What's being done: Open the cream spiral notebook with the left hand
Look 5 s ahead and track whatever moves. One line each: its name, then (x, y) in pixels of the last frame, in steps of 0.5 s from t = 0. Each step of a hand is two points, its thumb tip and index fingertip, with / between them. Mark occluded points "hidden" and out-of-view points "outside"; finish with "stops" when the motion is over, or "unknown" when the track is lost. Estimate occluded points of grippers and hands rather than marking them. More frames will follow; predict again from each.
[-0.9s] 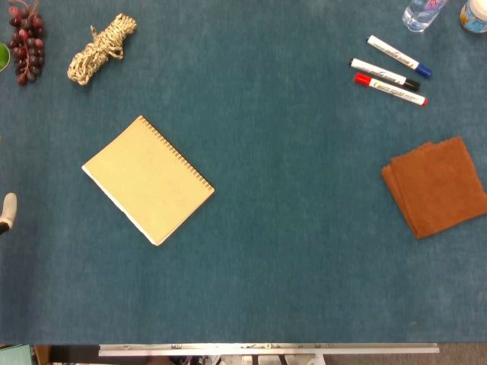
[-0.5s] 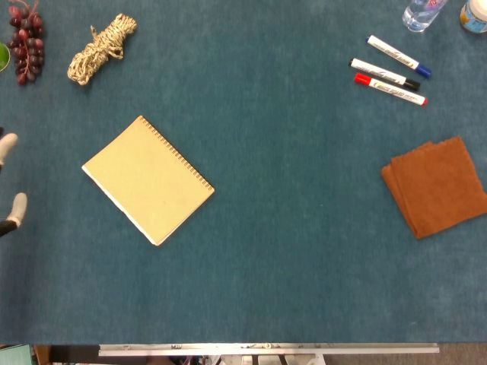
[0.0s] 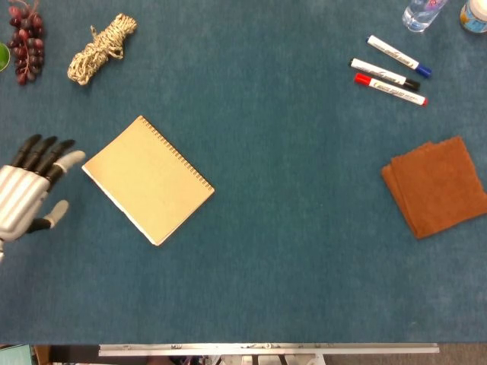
cream spiral notebook: (148, 180) (148, 180) (148, 180) (157, 174) (167, 168) (176, 161) (188, 157) (177, 165) (150, 178) (149, 185) (164, 186)
five-fingered robot hand: (65, 202)/(83, 154) (110, 214)/(138, 176) (122, 214)/(151, 179) (136, 209)/(164, 175) (149, 204)/(173, 172) (168, 193)/(186, 172) (189, 180)/(204, 173) (170, 179)/(184, 177) (143, 183)/(156, 184) (179, 190)/(190, 193) (226, 190)/(237, 193)

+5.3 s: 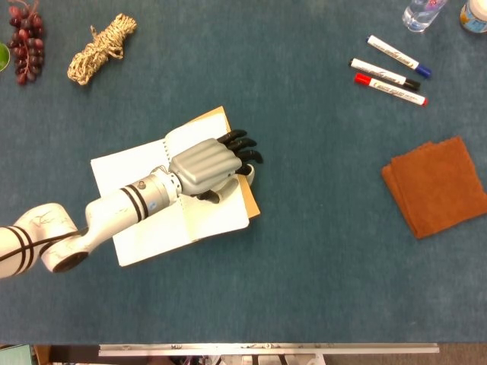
cream spiral notebook: (174, 186) (172, 192) (172, 195) (172, 196) (172, 196) (172, 196) (172, 196) (172, 196) (161, 192) stops
five-fingered robot hand: (235, 181)/(249, 184) (246, 182)/(266, 163) (247, 174)/(268, 134) (230, 157)/(241, 113) (205, 160)/(218, 113) (191, 197)/(218, 148) (194, 216)/(229, 171) (208, 221)/(244, 182) (178, 209)/(210, 160) (93, 189)/(101, 122) (34, 202)/(16, 133)

